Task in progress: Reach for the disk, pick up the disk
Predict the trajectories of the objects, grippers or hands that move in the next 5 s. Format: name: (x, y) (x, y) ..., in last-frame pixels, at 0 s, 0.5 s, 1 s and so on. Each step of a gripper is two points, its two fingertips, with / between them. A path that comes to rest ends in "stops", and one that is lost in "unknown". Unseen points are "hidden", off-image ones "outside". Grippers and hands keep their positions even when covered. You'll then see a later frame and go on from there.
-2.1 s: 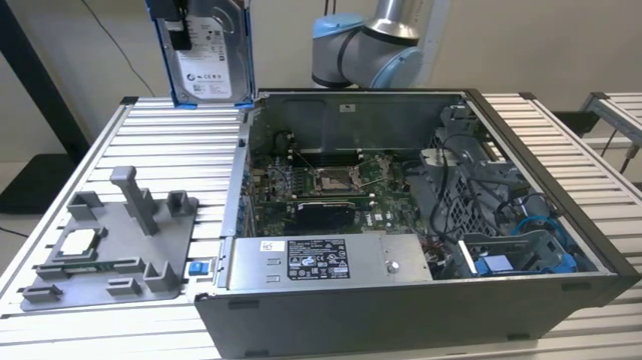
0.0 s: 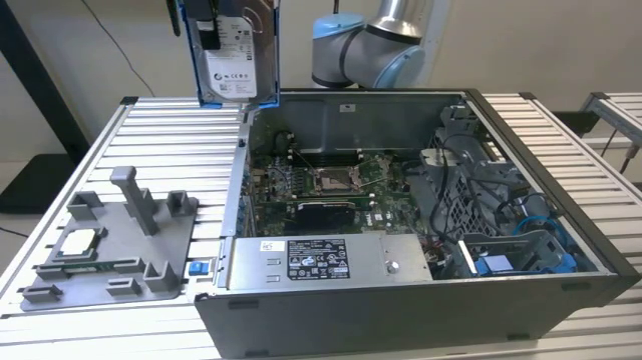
hard disk in blue caddy: (233, 46) (242, 46) (252, 45) (263, 45) (274, 45) (280, 45) (285, 45) (288, 45) (291, 45) (294, 45) (297, 45)
gripper: (213, 45)/(213, 45) (220, 45)/(220, 45) (230, 45)/(230, 45) (241, 45)/(241, 45) (251, 45)/(251, 45) (259, 45)/(259, 45) (263, 45)/(263, 45) (267, 45)/(267, 45) (270, 45)/(270, 45) stops

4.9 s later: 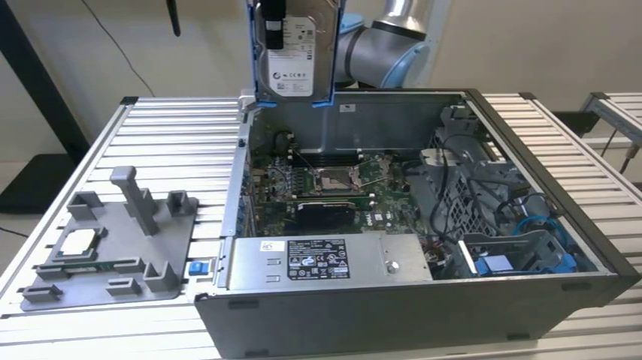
hard disk in blue caddy: (296, 45) (303, 45) (310, 45) (320, 46) (333, 46) (352, 47) (367, 48) (375, 49) (381, 49) stops
gripper: (273, 45)/(273, 45) (279, 45)/(279, 45) (288, 45)/(288, 45) (298, 46)/(298, 46) (311, 47)/(311, 47) (328, 47)/(328, 47) (343, 47)/(343, 47) (354, 48)/(354, 48) (358, 49)/(358, 49) stops

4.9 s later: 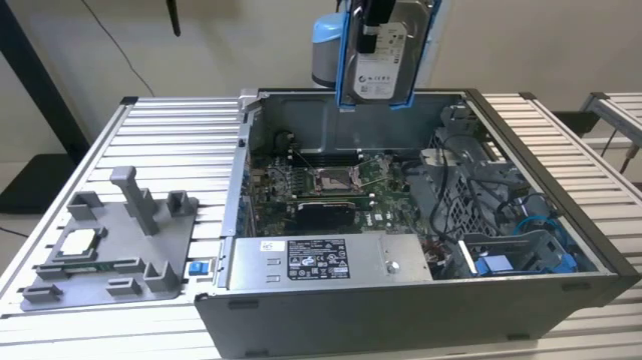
hard disk in blue caddy: (385, 50) (390, 52) (392, 54) (394, 55) (397, 56) (400, 58) (402, 59) (405, 60) (408, 61) stops
gripper: (361, 49)/(361, 49) (366, 51)/(366, 51) (369, 53)/(369, 53) (371, 54)/(371, 54) (372, 55)/(372, 55) (375, 57)/(375, 57) (377, 58)/(377, 58) (381, 59)/(381, 59) (384, 61)/(384, 61) stops

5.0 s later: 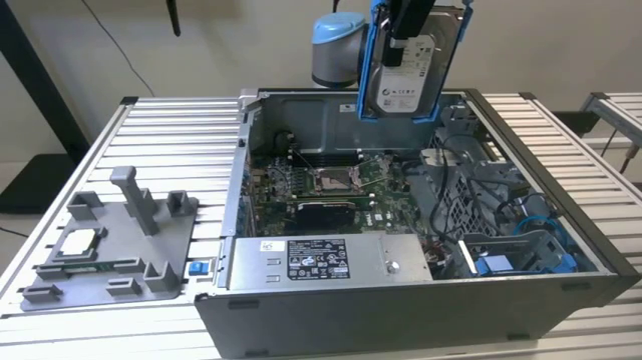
hard disk in blue caddy: (410, 63) (411, 64) (413, 65) (415, 67) (417, 69) (419, 71) (423, 76) (427, 82) (431, 87) (436, 93) (442, 102)
gripper: (386, 62)/(386, 62) (387, 62)/(387, 62) (388, 64)/(388, 64) (389, 66)/(389, 66) (391, 68)/(391, 68) (393, 70)/(393, 70) (396, 73)/(396, 73) (400, 77)/(400, 77) (404, 83)/(404, 83) (408, 91)/(408, 91) (412, 100)/(412, 100)

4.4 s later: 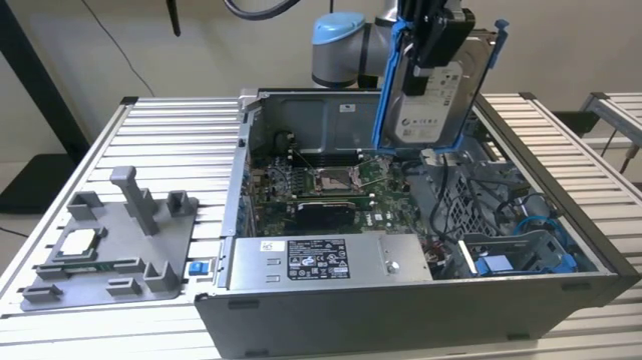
hard disk in blue caddy: (434, 91) (441, 100) (447, 110) (454, 119) (460, 128) (467, 137) (476, 147) (491, 151) (508, 154) (531, 157) (552, 161)
gripper: (407, 89)/(407, 89) (411, 98)/(411, 98) (416, 107)/(416, 107) (422, 117)/(422, 117) (428, 128)/(428, 128) (434, 139)/(434, 139) (440, 150)/(440, 150) (449, 154)/(449, 154) (471, 154)/(471, 154) (493, 156)/(493, 156) (514, 161)/(514, 161)

